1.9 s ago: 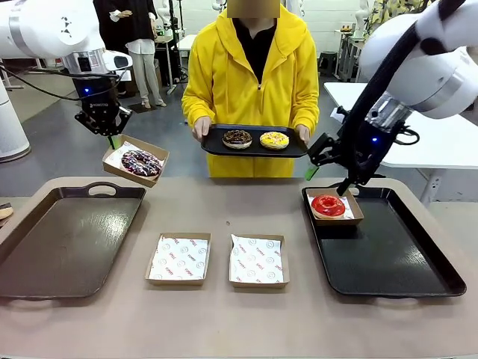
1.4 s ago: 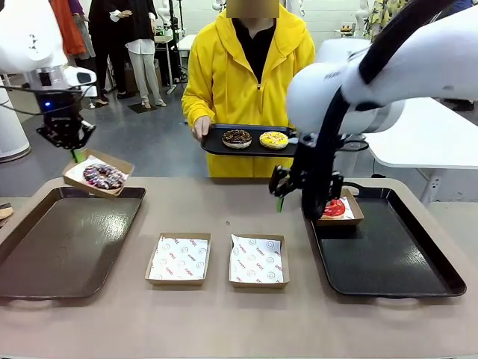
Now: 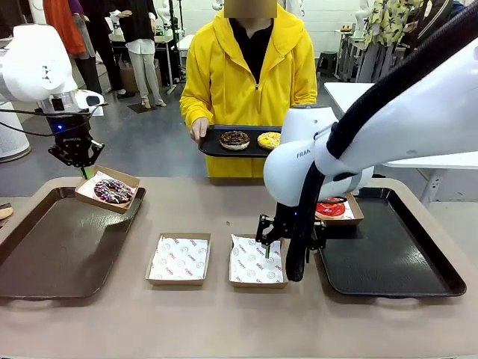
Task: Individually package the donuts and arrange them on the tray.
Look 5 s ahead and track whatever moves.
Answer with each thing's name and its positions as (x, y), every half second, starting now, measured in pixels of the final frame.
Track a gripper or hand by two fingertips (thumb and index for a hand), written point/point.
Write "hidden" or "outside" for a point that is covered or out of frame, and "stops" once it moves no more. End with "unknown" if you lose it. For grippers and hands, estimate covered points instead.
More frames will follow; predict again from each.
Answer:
paper-lined cardboard box: (108, 189) (109, 197) (109, 202) (107, 205) (105, 210) (105, 214) stops
white-striped chocolate donut: (113, 192) (114, 200) (113, 205) (111, 208) (109, 212) (109, 216) stops
paper-lined cardboard box: (258, 261) (258, 261) (258, 261) (258, 261) (258, 261) (258, 261) (259, 255) (262, 230) (267, 199) (269, 171) (267, 169)
hand on the left: (202, 135)/(199, 143) (203, 136)/(199, 143) (203, 136)/(199, 144) (203, 137)/(199, 144) (203, 137)/(199, 144) (203, 136)/(198, 143) (202, 135)/(198, 142) (202, 136)/(197, 142) (201, 136)/(197, 142) (199, 132)/(193, 143) (230, 126)/(233, 132)
robot's left gripper: (86, 177)/(86, 177) (90, 188)/(90, 188) (87, 189)/(87, 189) (85, 192)/(85, 192) (94, 194)/(74, 194) (99, 192)/(69, 192) (100, 189)/(68, 190) (107, 174)/(76, 180) (75, 143)/(54, 165) (46, 132)/(36, 165) (38, 137)/(29, 172)
robot's right gripper: (307, 260)/(269, 255) (307, 269)/(270, 263) (305, 261)/(268, 255) (304, 254)/(268, 249) (288, 256)/(283, 255) (290, 256)/(280, 255) (285, 256)/(285, 255) (286, 246)/(286, 246) (296, 185)/(296, 184) (293, 159)/(293, 159) (290, 160)/(289, 160)

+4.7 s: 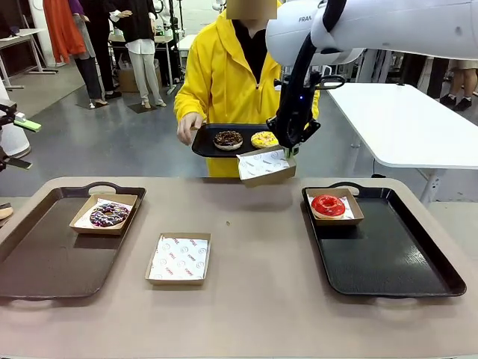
paper-lined cardboard box: (266, 166) (268, 171) (267, 170) (267, 170) (267, 171) (267, 172) (267, 171) (282, 169) (341, 185) (380, 214) (382, 226)
yellow sprinkled donut: (265, 140) (261, 139) (261, 141) (253, 142) (257, 156) (264, 170) (264, 171) (278, 169) (334, 185) (371, 214) (374, 226)
chocolate sprinkled donut: (228, 140) (225, 138) (225, 141) (226, 140) hidden hidden (223, 140) (214, 140) (210, 140) (213, 141) (219, 142)
small black serving tray: (245, 141) (242, 140) (243, 141) (244, 141) (246, 141) (247, 141) (240, 142) (231, 141) (227, 141) (230, 142) (236, 144)
hand on the left: (197, 127)/(190, 143) (252, 126)/(262, 124) (249, 143)/(267, 143) (238, 142)/(260, 140) (255, 150)/(265, 153) (254, 141)/(250, 151) (206, 132)/(202, 140) (185, 136)/(179, 143) (180, 136)/(175, 142) (183, 137)/(177, 143) (189, 138)/(183, 144)
hand on the right: (294, 138)/(298, 144) (291, 138)/(295, 143) (292, 138)/(296, 144) (293, 138)/(297, 144) (295, 139)/(299, 144) (295, 139)/(299, 144) (289, 139)/(293, 144) (281, 138)/(285, 144) (277, 138)/(282, 144) (281, 139)/(285, 146) (287, 141)/(291, 147)
robot's left gripper: (39, 131)/(31, 166) (34, 142)/(25, 177) (31, 145)/(22, 181) (32, 145)/(22, 181) (32, 145)/(22, 181) (32, 145)/(22, 181) (32, 145)/(22, 181) (30, 145)/(20, 180) (52, 126)/(30, 154) (113, 144)/(81, 164) (144, 174)/(109, 185)
robot's right gripper: (289, 157)/(289, 157) (290, 163)/(290, 163) (289, 161)/(289, 161) (289, 161)/(289, 161) (289, 161)/(289, 161) (290, 161)/(289, 161) (290, 161)/(289, 161) (292, 160)/(292, 160) (368, 164)/(368, 164) (410, 208)/(410, 208) (405, 213)/(405, 213)

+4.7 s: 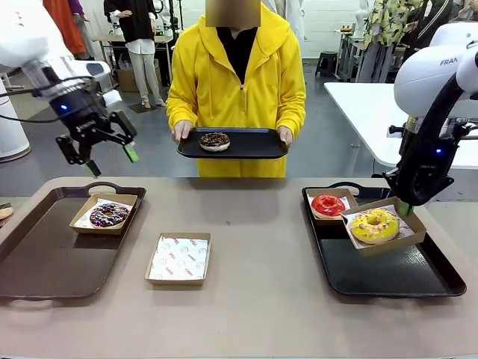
paper-lined cardboard box: (383, 226) (382, 226) (382, 226) (382, 226) (375, 233) (364, 245) (358, 250) (356, 252) stops
yellow sprinkled donut: (375, 227) (373, 226) (373, 226) (373, 226) (367, 233) (357, 245) (351, 250) stops
chocolate sprinkled donut: (214, 141) (222, 143) (226, 144) (228, 143) stops
small black serving tray: (232, 143) (239, 144) (243, 145) (245, 145) stops
hand on the left: (184, 138)/(178, 144) (191, 138)/(185, 144) (194, 138)/(189, 145) (196, 138)/(191, 144) stops
hand on the right: (283, 140)/(288, 147) (289, 141)/(294, 148) (293, 142)/(297, 149) (295, 142)/(299, 148) stops
robot's left gripper: (130, 159)/(96, 174) (153, 182)/(117, 190) (169, 205)/(132, 211) (168, 204)/(131, 209) (170, 209)/(133, 209) (174, 223)/(138, 219) (173, 231)/(138, 226) (174, 236)/(139, 232) (178, 246)/(142, 244) (171, 249)/(149, 249) (159, 259)/(153, 259)
robot's right gripper: (407, 214)/(407, 214) (406, 214)/(405, 214) (406, 214)/(405, 214) (406, 214)/(405, 214) (404, 225)/(403, 225) (388, 234)/(388, 234) (380, 242)/(380, 242) (379, 243)/(378, 243) (378, 243)/(378, 243) (387, 243)/(371, 240) (389, 246)/(366, 241)

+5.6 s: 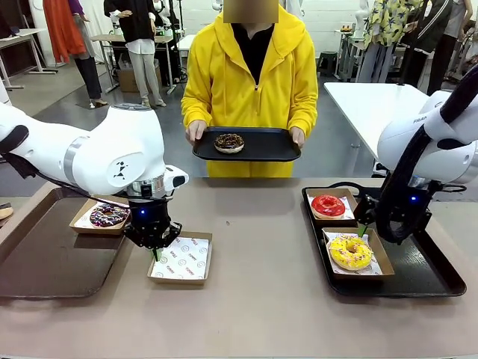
paper-lined cardboard box: (181, 258) (181, 223) (184, 185) (190, 157) stops
chocolate sprinkled donut: (229, 143) (228, 142) (228, 141) (227, 138) (226, 136) (224, 127) (212, 125) (196, 142) (194, 154) stops
small black serving tray: (246, 144) (246, 143) (245, 142) (244, 140) (241, 138) (242, 138) (243, 139) (246, 140) (245, 140) (239, 142) (231, 144)
hand on the left: (198, 138)/(193, 143) (197, 138)/(192, 143) (197, 136)/(192, 141) (203, 127)/(197, 134) (230, 119)/(227, 131) (232, 124)/(239, 128) (218, 126)/(228, 128) (212, 141)/(212, 150) (204, 128)/(197, 138) (193, 119)/(186, 127) (183, 130)/(179, 138)
hand on the right: (297, 141)/(301, 147) (296, 140)/(300, 147) (295, 139)/(300, 146) (294, 138)/(298, 145) (292, 136)/(296, 143) (291, 136)/(296, 143) (293, 137)/(297, 144) (294, 137)/(299, 144) (294, 138)/(298, 145) (288, 139)/(293, 146) (280, 141)/(285, 147)
robot's left gripper: (156, 259)/(156, 259) (155, 238)/(154, 238) (155, 178)/(155, 178) (165, 152)/(164, 152) stops
robot's right gripper: (398, 243)/(362, 236) (425, 227)/(391, 208) outside outside stops

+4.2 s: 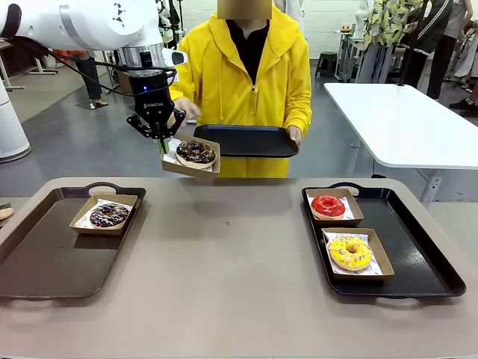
paper-lined cardboard box: (190, 156) (190, 156) (190, 156) (190, 156) (181, 159) (100, 192) (65, 211) (62, 219) (60, 228) (67, 245) (72, 259)
chocolate sprinkled donut: (196, 154) (196, 154) (196, 154) (196, 154) (188, 156) (110, 189) (77, 208) (75, 217) (74, 228) (79, 243) (83, 256)
small black serving tray: (244, 141) (236, 142) (228, 144) (229, 146) (236, 146) (262, 141) (287, 133) (313, 122) (339, 114) (366, 117) (388, 121)
hand on the left: (199, 113)/(191, 120) (189, 124)/(183, 131) (179, 135)/(176, 142) (180, 135)/(176, 143) (184, 137)/(179, 143) (215, 138)/(211, 146) (254, 135)/(251, 143) (300, 129)/(295, 136) (342, 125)/(336, 132) (374, 129)/(368, 135) (401, 134)/(396, 140)
hand on the right: (293, 138)/(297, 145) (285, 140)/(289, 147) (277, 142)/(282, 148) (278, 142)/(283, 148) (285, 141)/(289, 147) (302, 132)/(302, 137) (316, 121)/(312, 125) (326, 109)/(321, 113) (338, 100)/(332, 104) (356, 102)/(349, 105) (372, 104)/(364, 108)
robot's left gripper: (165, 151)/(165, 151) (165, 151)/(165, 151) (165, 151)/(165, 151) (165, 151)/(165, 151) (154, 152)/(153, 152) (62, 185)/(61, 185) (32, 223)/(32, 223) (32, 221)/(32, 221) (31, 230)/(31, 230) (36, 245)/(36, 245) (52, 255)/(37, 255)

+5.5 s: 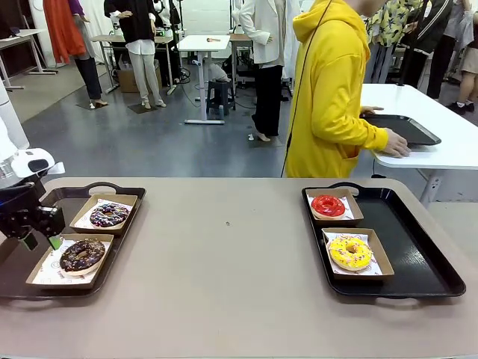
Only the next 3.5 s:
small black serving tray: (393, 129) (397, 133) (402, 136) stops
hand on the left: (406, 144)/(410, 152) (411, 147)/(416, 154) (415, 151)/(423, 156) (411, 152)/(417, 157) stops
hand on the right: (382, 109)/(374, 114) (385, 113)/(377, 119) (388, 117)/(379, 123) stops
robot's left gripper: (55, 246)/(34, 246) (49, 237)/(12, 239) (49, 237)/(12, 240) (46, 201)/(25, 216) outside outside outside outside

